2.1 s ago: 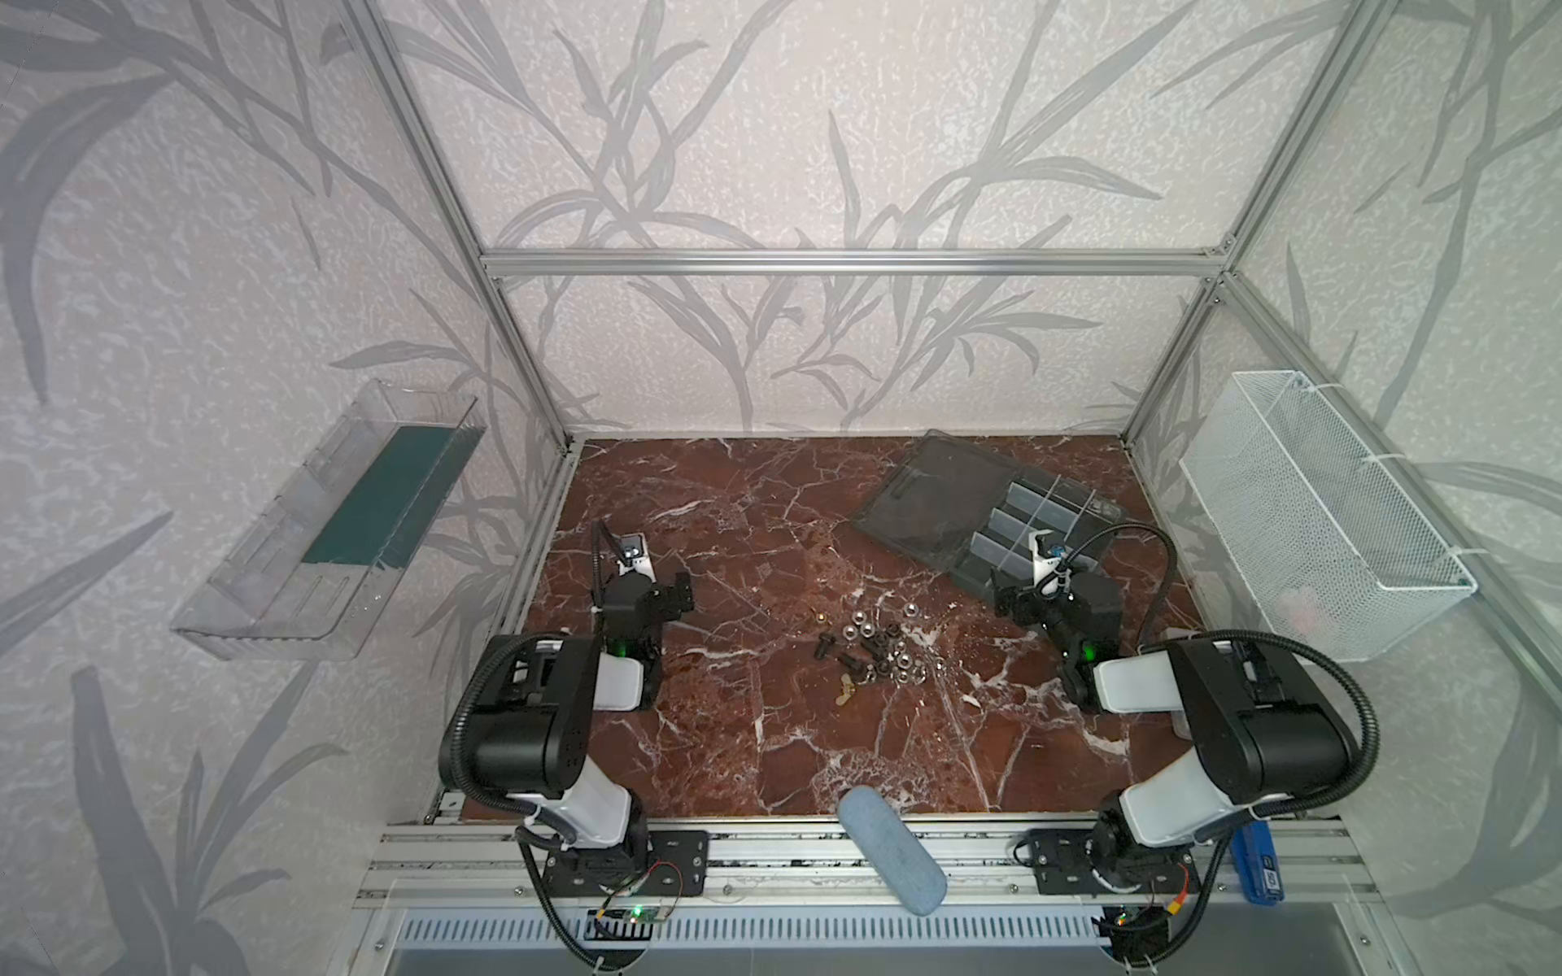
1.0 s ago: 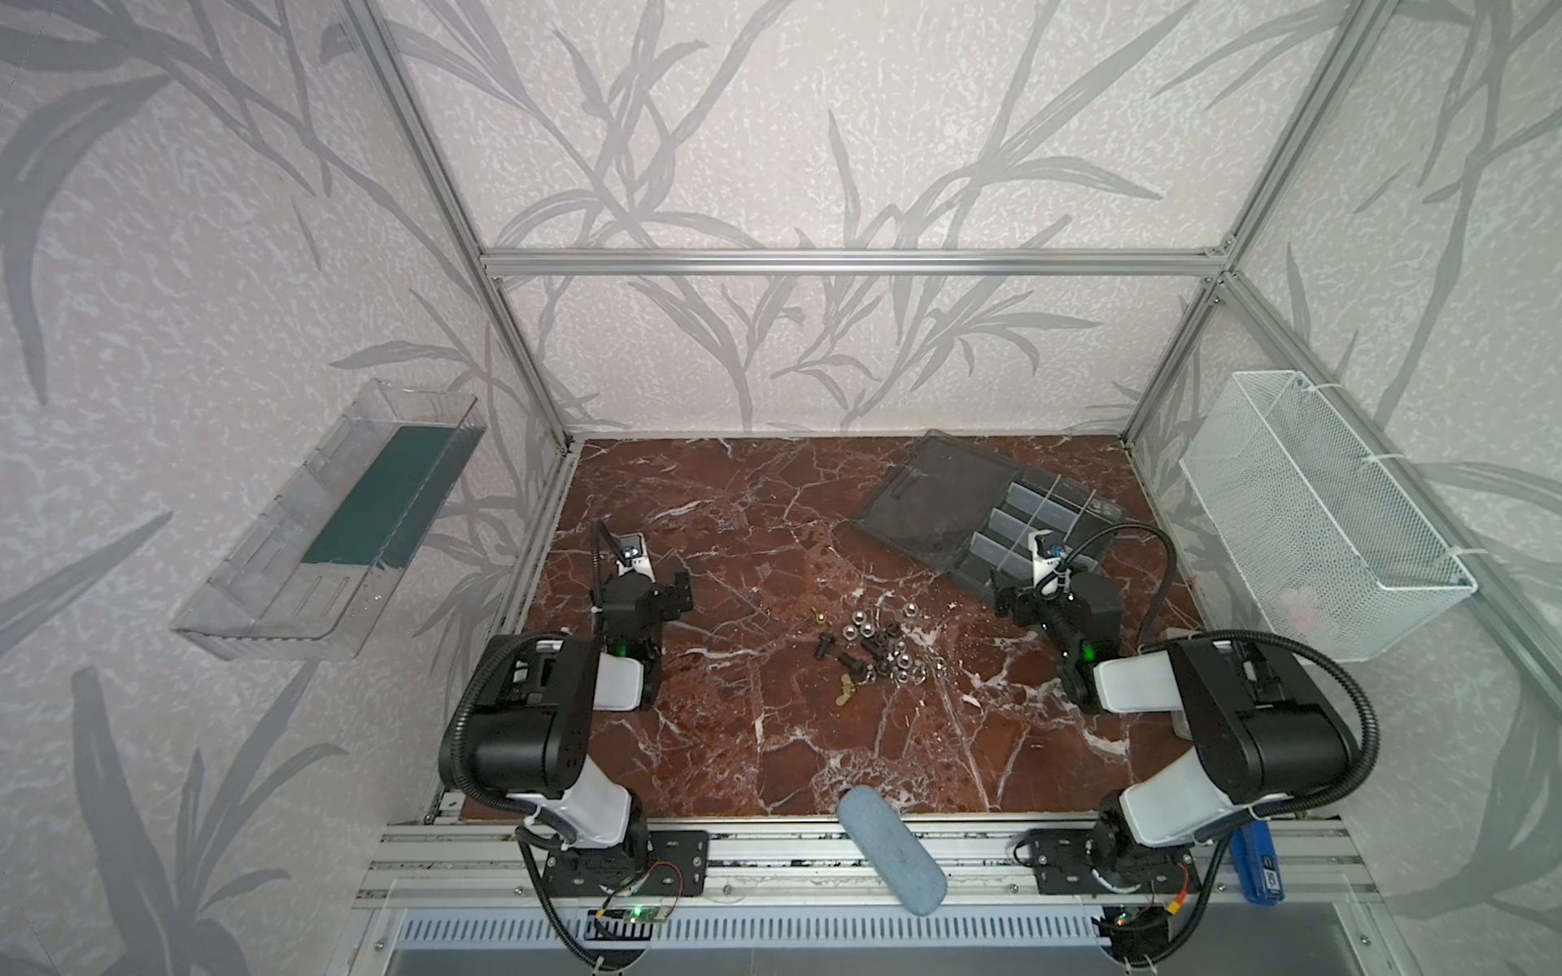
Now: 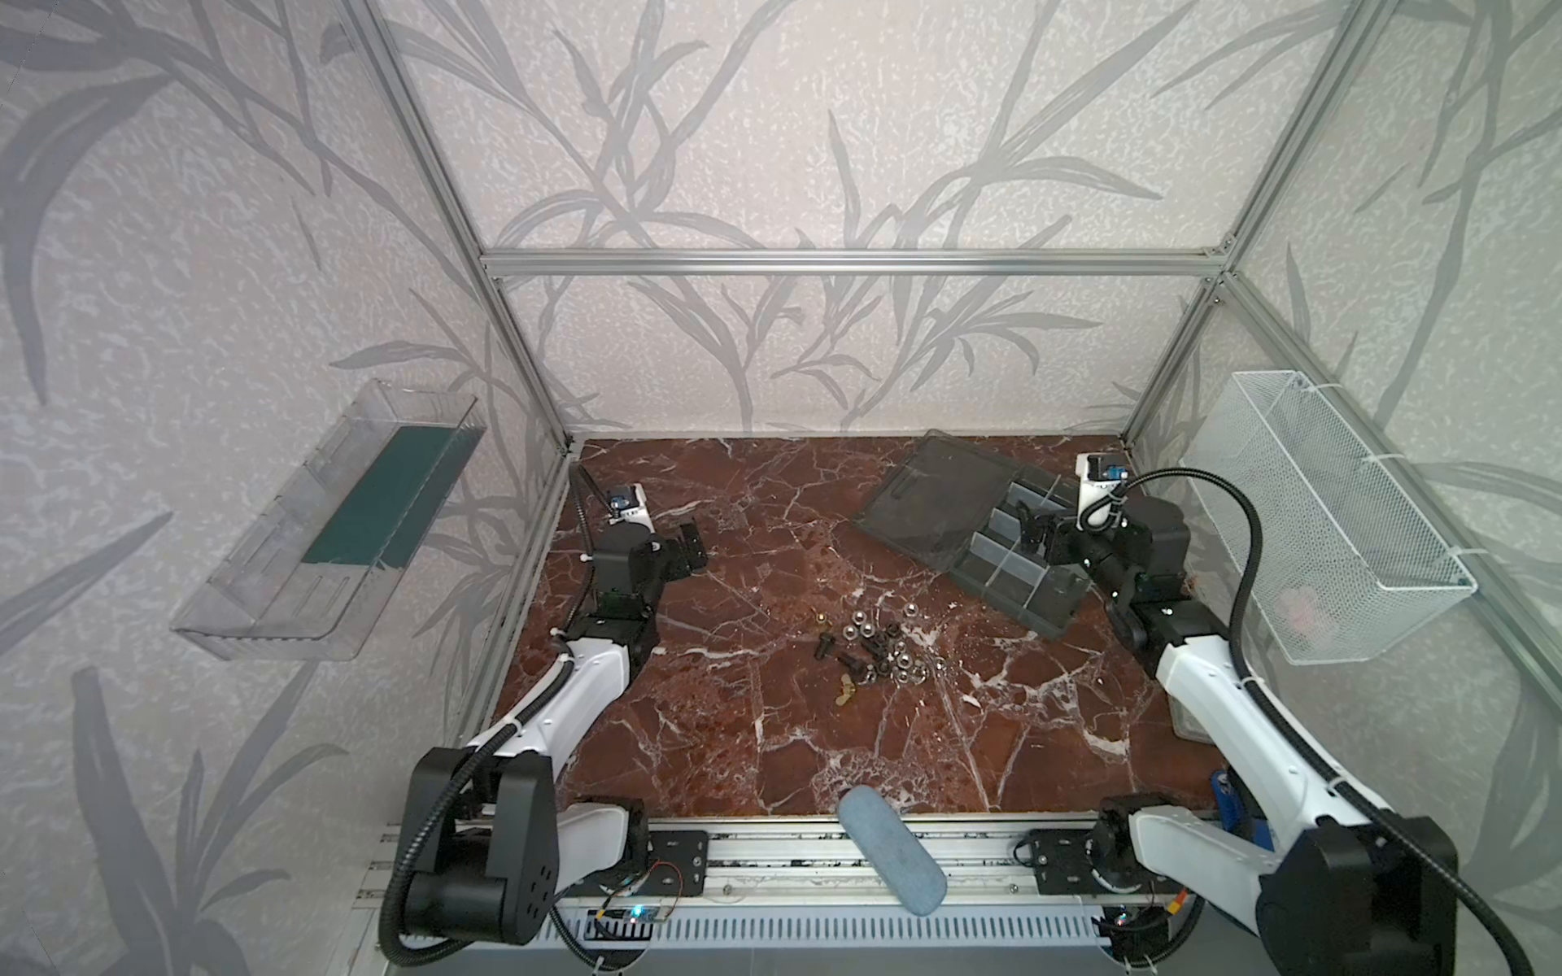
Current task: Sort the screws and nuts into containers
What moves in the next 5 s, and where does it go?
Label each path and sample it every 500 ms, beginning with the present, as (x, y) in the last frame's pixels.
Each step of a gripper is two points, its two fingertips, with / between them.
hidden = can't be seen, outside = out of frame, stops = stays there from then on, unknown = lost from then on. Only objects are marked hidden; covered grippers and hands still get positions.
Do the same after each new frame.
robot's left gripper: (632, 534)/(692, 520) (663, 577)/(710, 544) (698, 593)/(739, 558) (703, 601)/(744, 565) stops
robot's right gripper: (1017, 505)/(1079, 500) (919, 619)/(976, 608) (854, 631)/(913, 614) (831, 673)/(893, 665) (830, 690)/(886, 683) (821, 695)/(872, 688) (823, 685)/(869, 682) (825, 684)/(865, 682) (829, 686)/(862, 685) (832, 693)/(860, 691) (832, 700)/(862, 696)

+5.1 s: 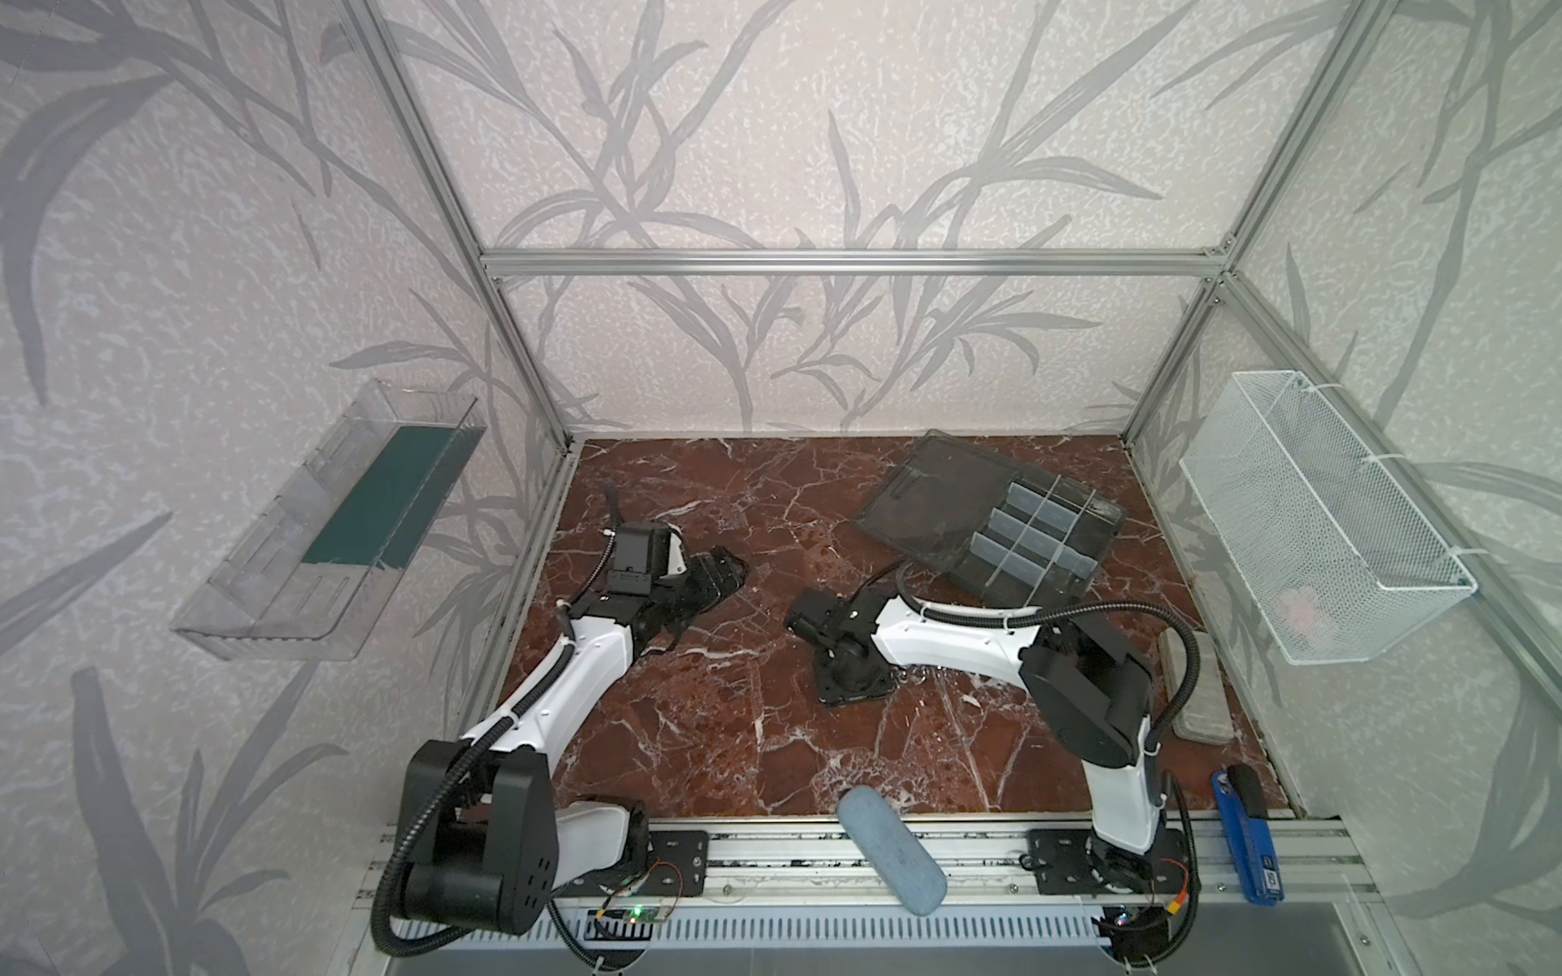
brass wing nut: hidden hidden hidden hidden (854, 656) hidden hidden (1010, 585) (1008, 586) (1008, 586) hidden
robot's right gripper: (830, 698)/(859, 694) (830, 694)/(852, 689) (840, 692)/(846, 691) (835, 687)/(841, 685) (912, 595)/(919, 596) (1019, 558)/(1025, 560) (1023, 576)/(1029, 577) (1016, 578)/(1030, 581) (996, 555)/(1025, 560) (891, 551)/(918, 543) (834, 592)/(857, 578)

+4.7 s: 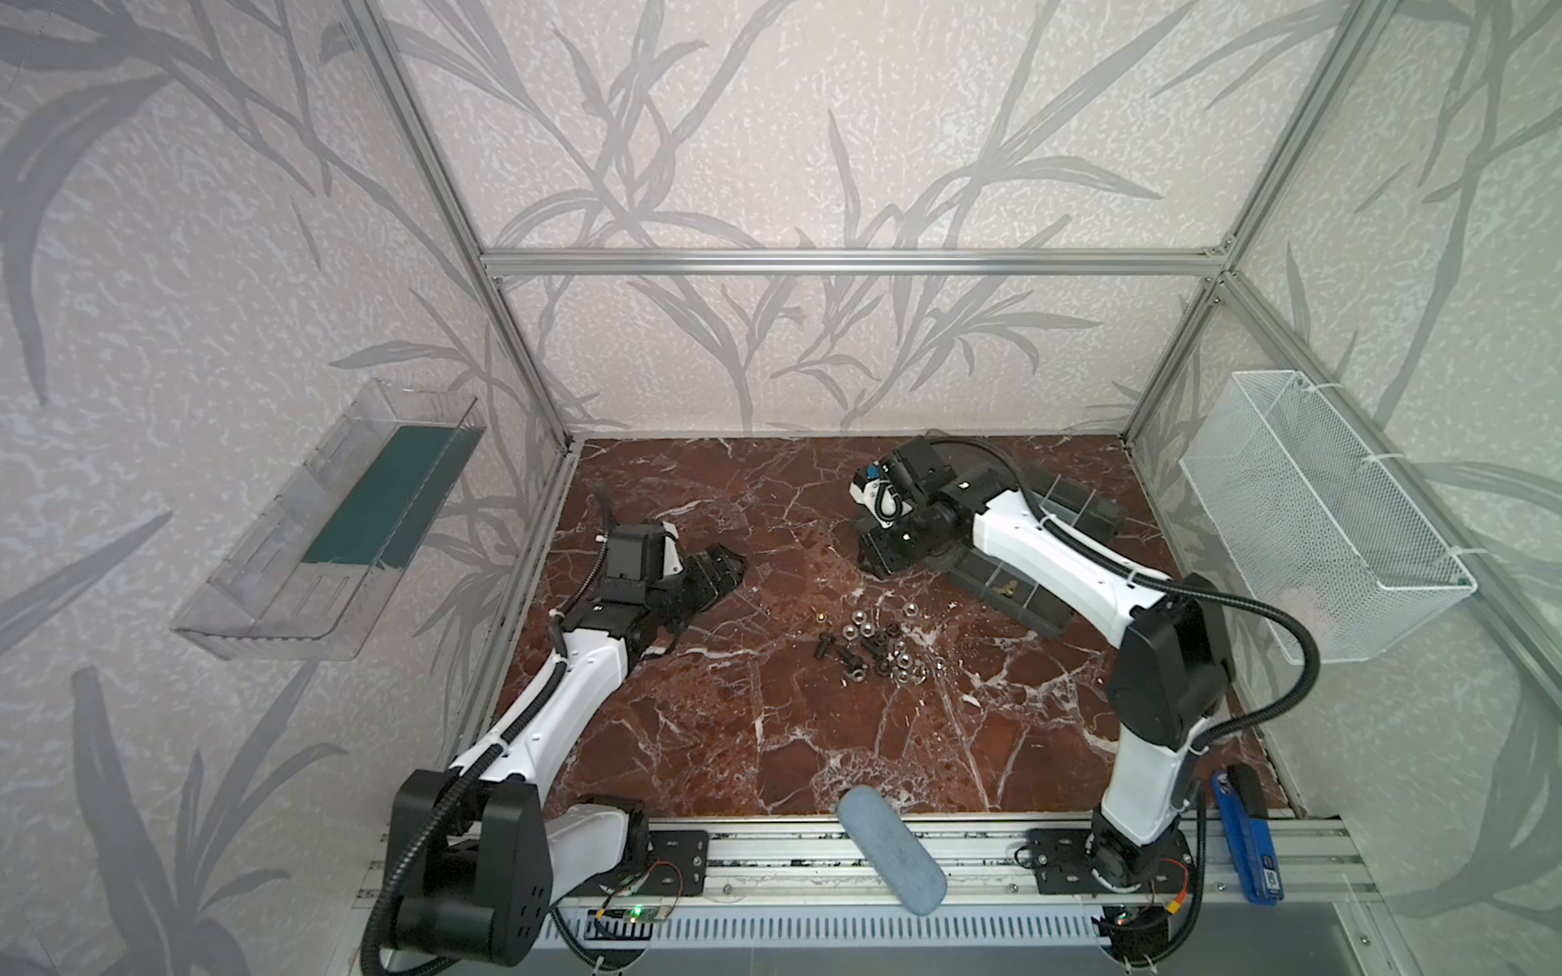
robot's right gripper: (861, 565)/(886, 553) (825, 601)/(848, 587) (809, 626)/(830, 611) (808, 623)/(827, 609) (813, 629)/(830, 615) (816, 629)/(829, 618) (814, 626)/(826, 616) (818, 623)/(824, 617) (819, 619)/(825, 615) (884, 552)/(891, 549) (1016, 548)/(1024, 548)

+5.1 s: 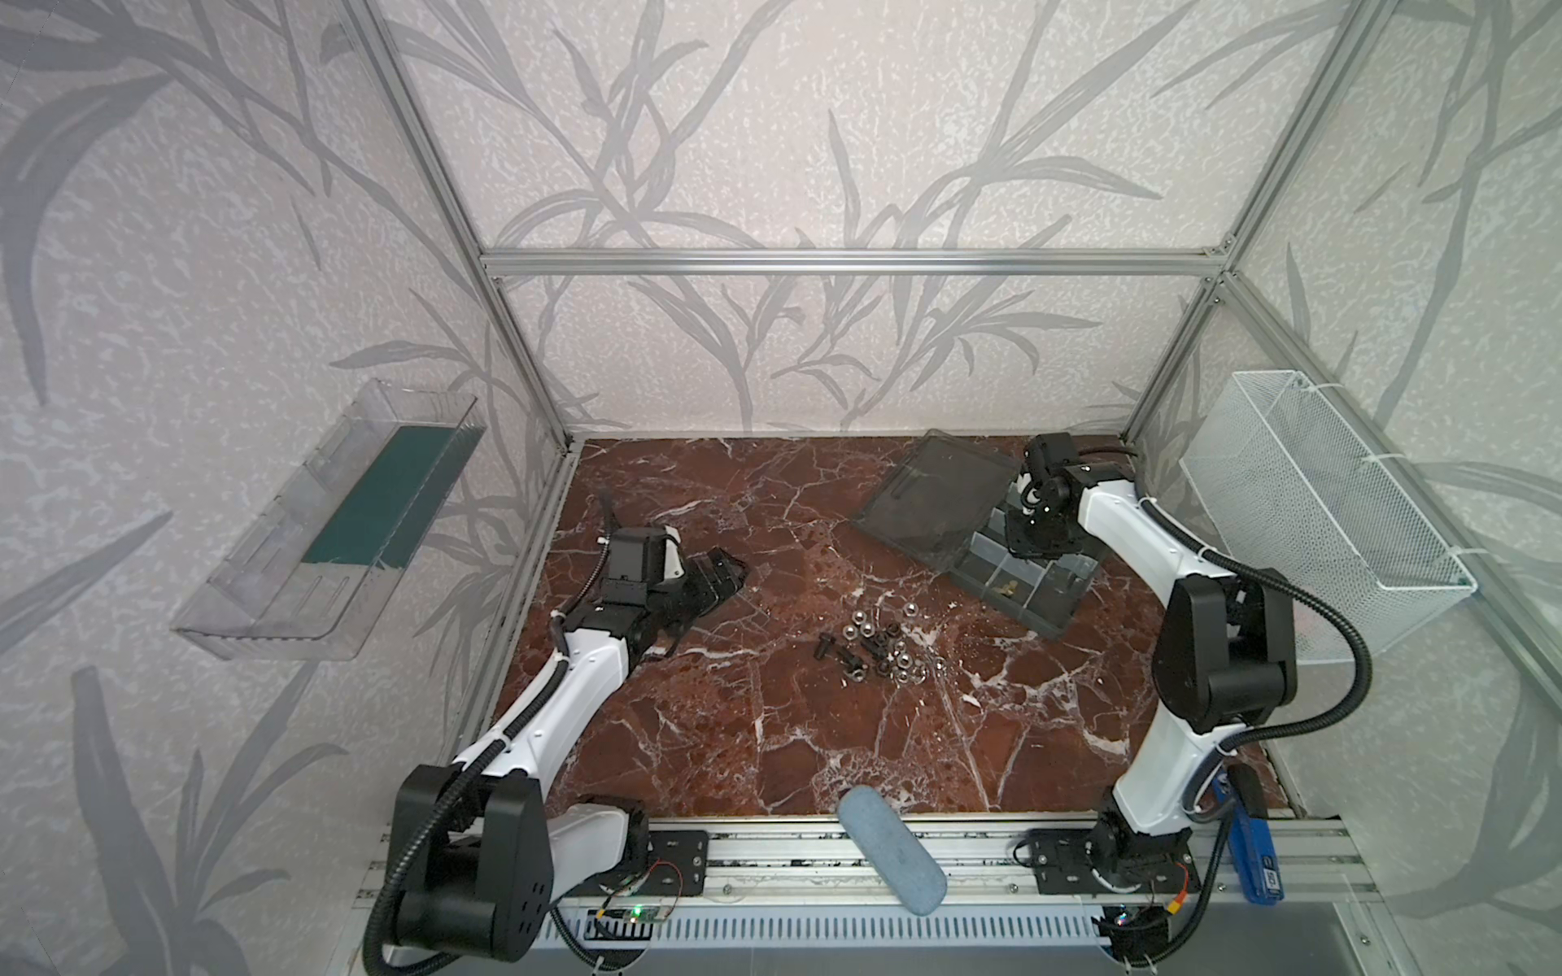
robot's right gripper: (1018, 552)/(1026, 552) (1018, 576)/(1026, 576) (1005, 573)/(1034, 574) (958, 569)/(989, 565) (947, 657)/(979, 654) (919, 667)/(953, 664) (910, 678)/(943, 676) (904, 675)/(934, 674) (899, 673)/(928, 671) (909, 665)/(934, 665) (913, 668)/(932, 668)

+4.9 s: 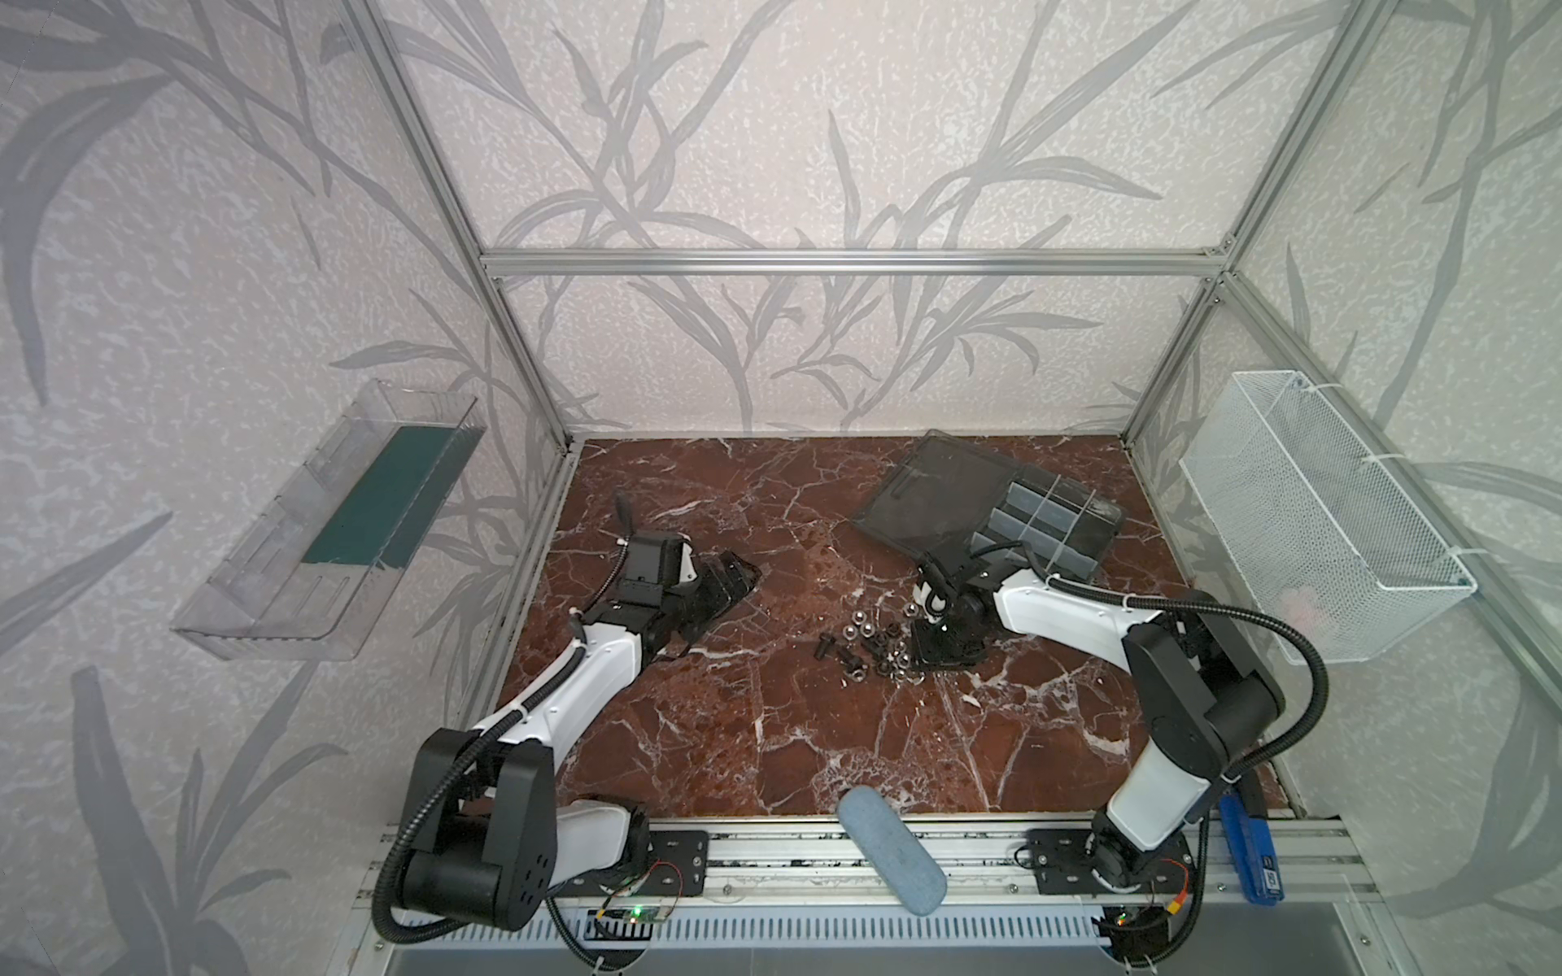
robot's right gripper: (913, 668)/(933, 667) (916, 673)/(933, 671) (921, 672)/(928, 671) (918, 656)/(925, 655) (1017, 542)/(1019, 542) (1038, 551)/(1040, 552) (1037, 545)/(1040, 546) (1021, 536)/(1044, 545) (971, 592)/(998, 595) (939, 658)/(969, 653) (930, 664)/(958, 655)

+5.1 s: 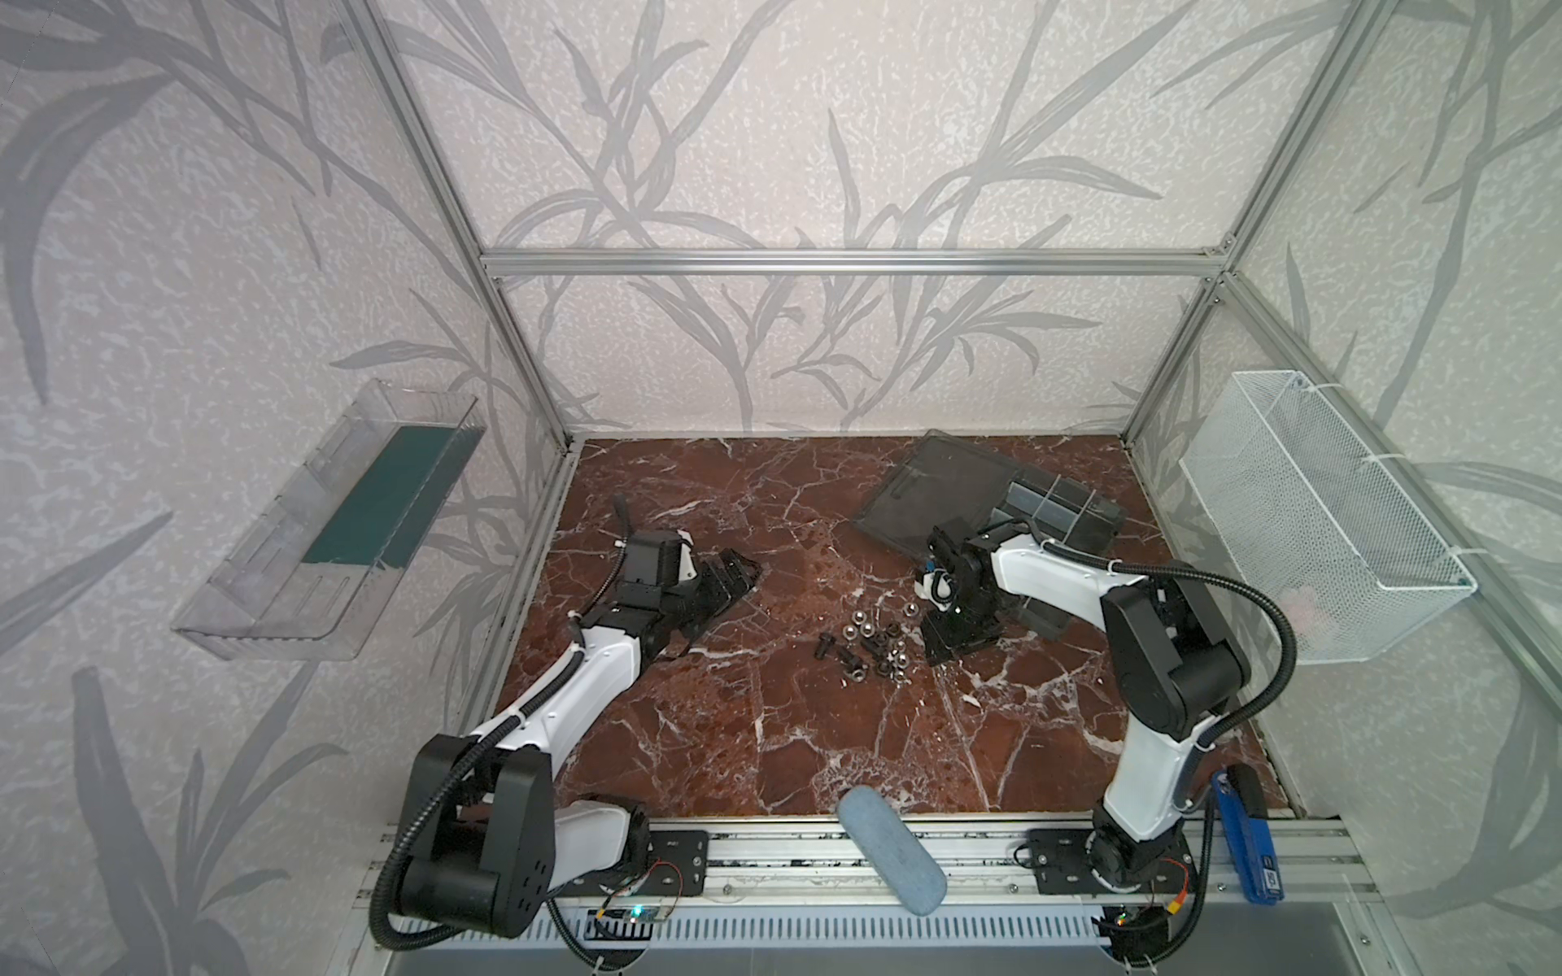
robot's right gripper: (930, 664)/(957, 656) (931, 667)/(951, 659) (935, 665)/(948, 660) (937, 662)/(943, 660) (949, 618)/(951, 618) (1035, 536)/(1037, 536) (1041, 535)/(1043, 535) (1030, 539)/(1050, 542) (1008, 529)/(1036, 532) (940, 618)/(967, 609) (905, 686)/(929, 673)

